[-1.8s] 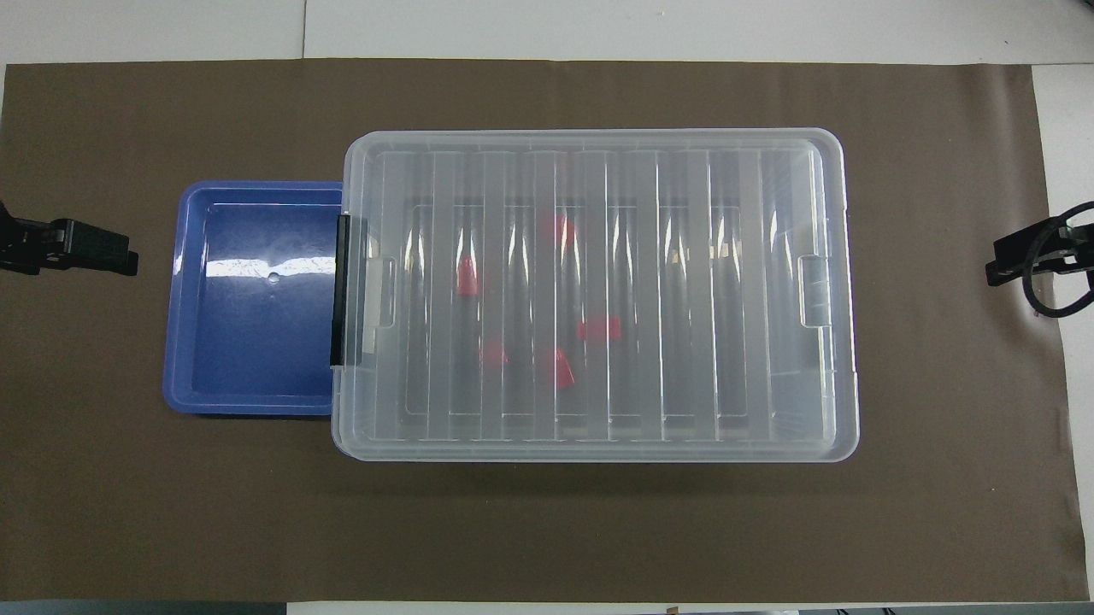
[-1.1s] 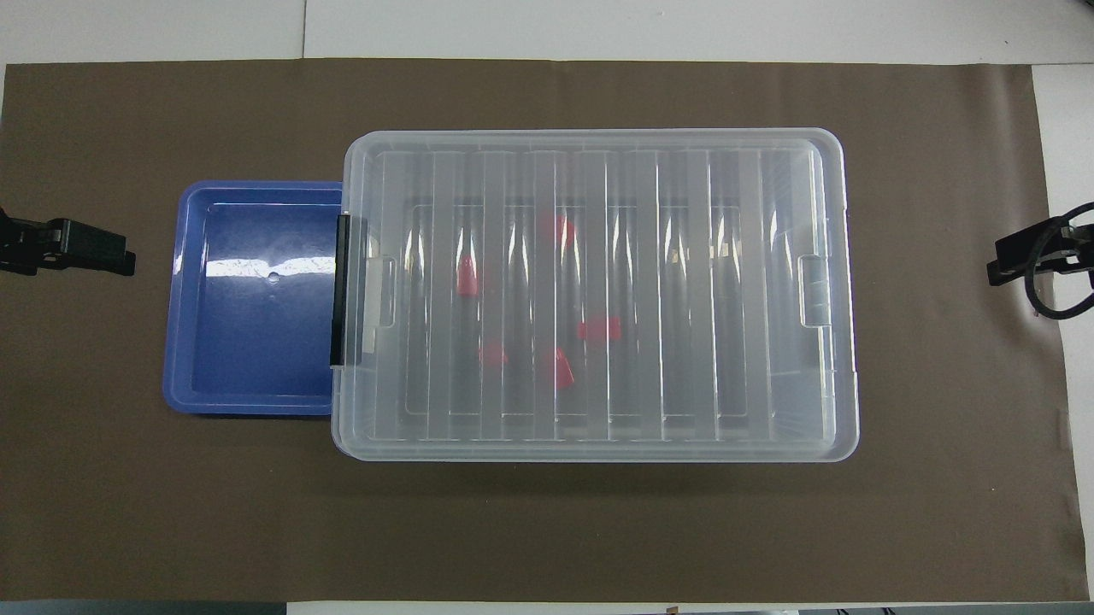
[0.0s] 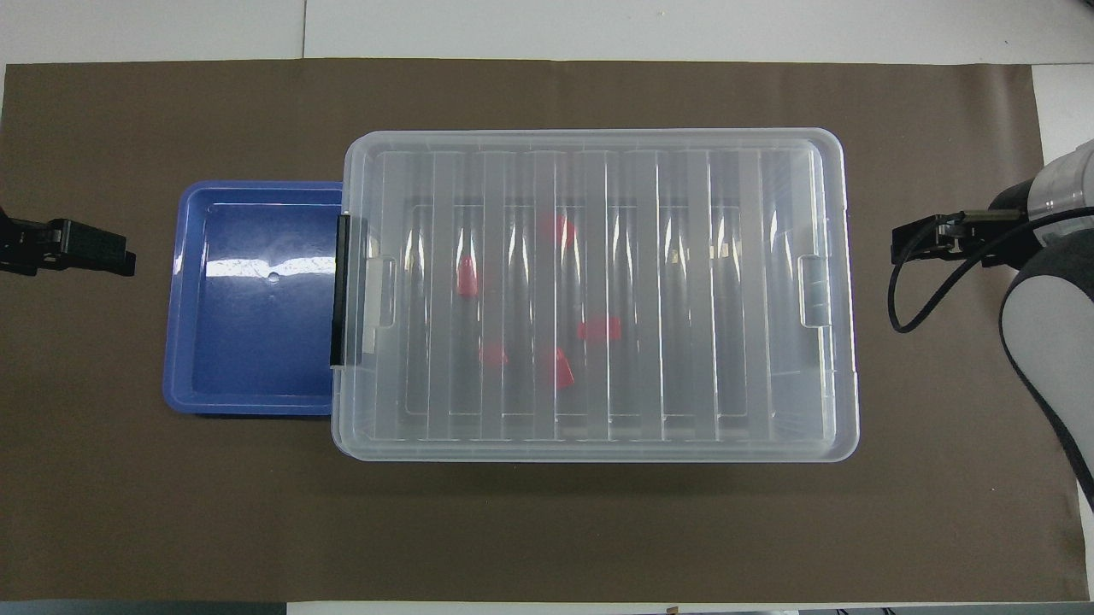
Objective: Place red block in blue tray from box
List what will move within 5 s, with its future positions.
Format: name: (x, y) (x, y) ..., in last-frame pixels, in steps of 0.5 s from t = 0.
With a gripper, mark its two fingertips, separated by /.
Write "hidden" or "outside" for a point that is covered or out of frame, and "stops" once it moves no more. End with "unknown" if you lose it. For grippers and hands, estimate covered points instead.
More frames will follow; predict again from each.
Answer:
clear plastic box lid: (597, 296) (597, 296) (597, 296) (602, 295) (623, 294) (670, 296) (702, 297) (745, 299) (766, 299) (776, 299) (781, 299)
robot's left gripper: (124, 263)/(34, 264) (124, 263)/(34, 264) (124, 263)/(34, 264) (127, 264)/(36, 265) (124, 266)/(34, 267) (124, 267)/(34, 268) (123, 267)/(34, 268) (124, 267)/(34, 268) (150, 269)/(61, 267) (285, 268)/(197, 263) (414, 276)/(333, 274)
robot's right gripper: (981, 256)/(899, 253) (922, 246)/(845, 242) (887, 258)/(814, 255) (890, 273)/(819, 270) (924, 267)/(853, 268) (965, 266)/(895, 272) (997, 264)/(928, 273) (1040, 268)/(971, 281) (1061, 272)/(992, 286) (1070, 274)/(1002, 289) (1075, 272)/(1007, 289)

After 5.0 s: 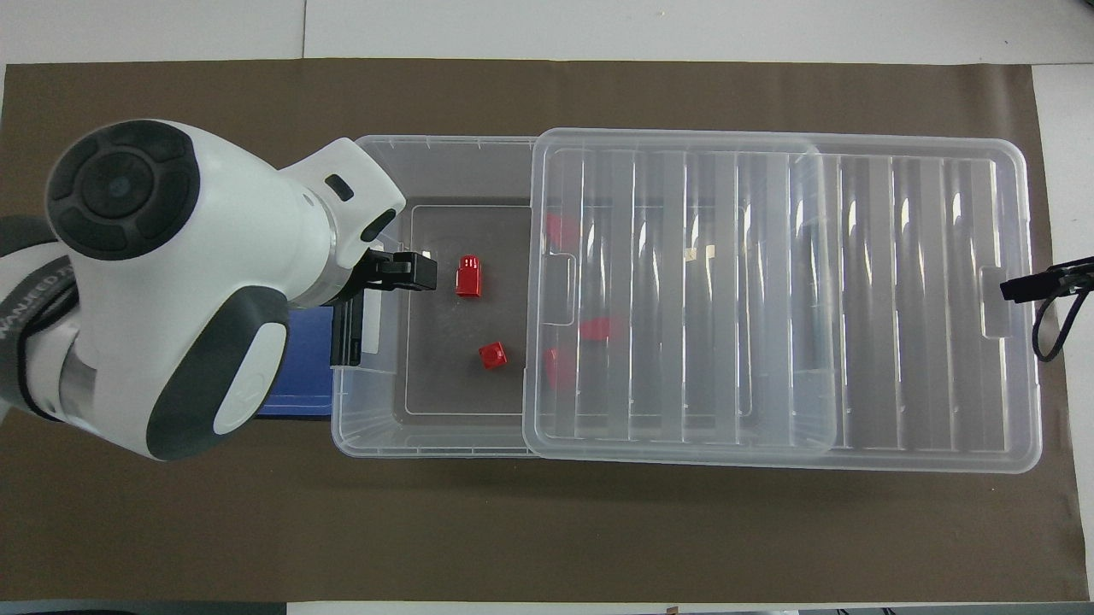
red block: (468, 277) (468, 277) (468, 277) (468, 277) (466, 276) (436, 271) (357, 266) (263, 262) (247, 272) (258, 276) (267, 278)
robot's left gripper: (409, 277)/(327, 274) (470, 268)/(399, 266) (479, 272)/(414, 270) (494, 282)/(435, 280) (477, 281)/(454, 281) (450, 274)/(425, 274) (367, 272)/(339, 276) (274, 265)/(248, 269) (250, 282)/(227, 282) (279, 282)/(253, 282) (285, 278)/(224, 279)
robot's right gripper: (1075, 272)/(1007, 289) (1080, 273)/(1012, 289) (1084, 272)/(1016, 290) (1092, 264)/(1023, 282) outside/(1021, 267) outside/(1017, 264) (1077, 264)/(1056, 267) (1092, 279)/(1092, 279) (1076, 285)/(1075, 285) (1044, 278)/(1044, 278) (1014, 271)/(1013, 271)

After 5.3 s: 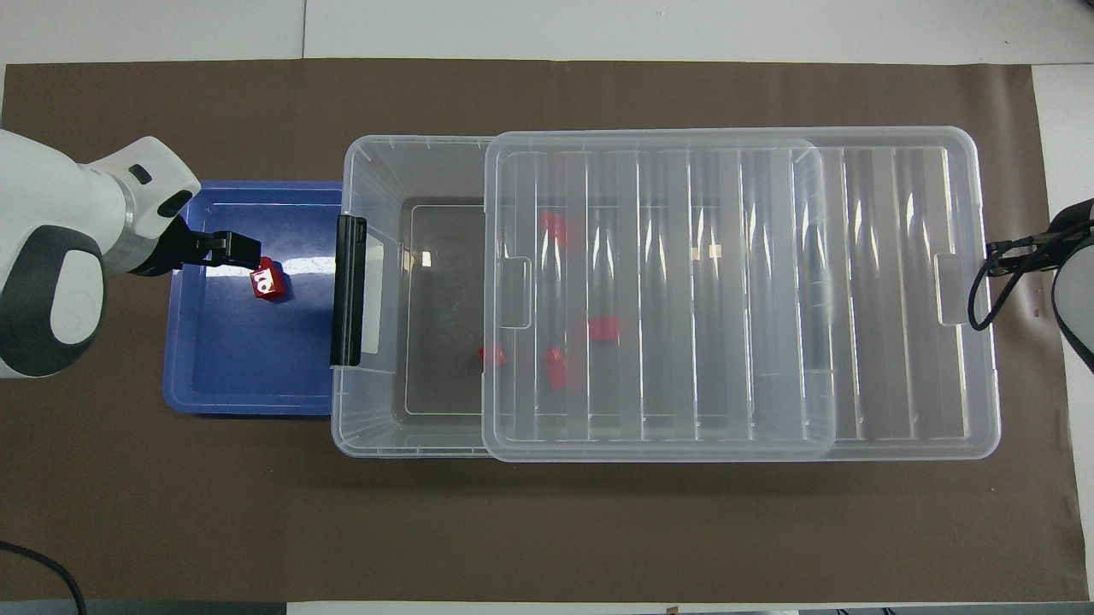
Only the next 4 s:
clear plastic box lid: (738, 294) (703, 294) (655, 294) (620, 294) (600, 294) stops
robot's left gripper: (247, 257)/(177, 257) (187, 232)/(104, 234) (129, 233)/(43, 235) (131, 239)/(45, 240) (128, 242)/(41, 243) (136, 252)/(49, 251) (135, 267)/(47, 265) stops
robot's right gripper: (988, 266)/(987, 266) (953, 262)/(952, 262) (907, 261)/(906, 261) (876, 262)/(875, 262) (857, 264)/(856, 264) (865, 269)/(864, 269) (978, 276)/(942, 271) (1090, 275)/(997, 266) (1092, 277)/(999, 268)

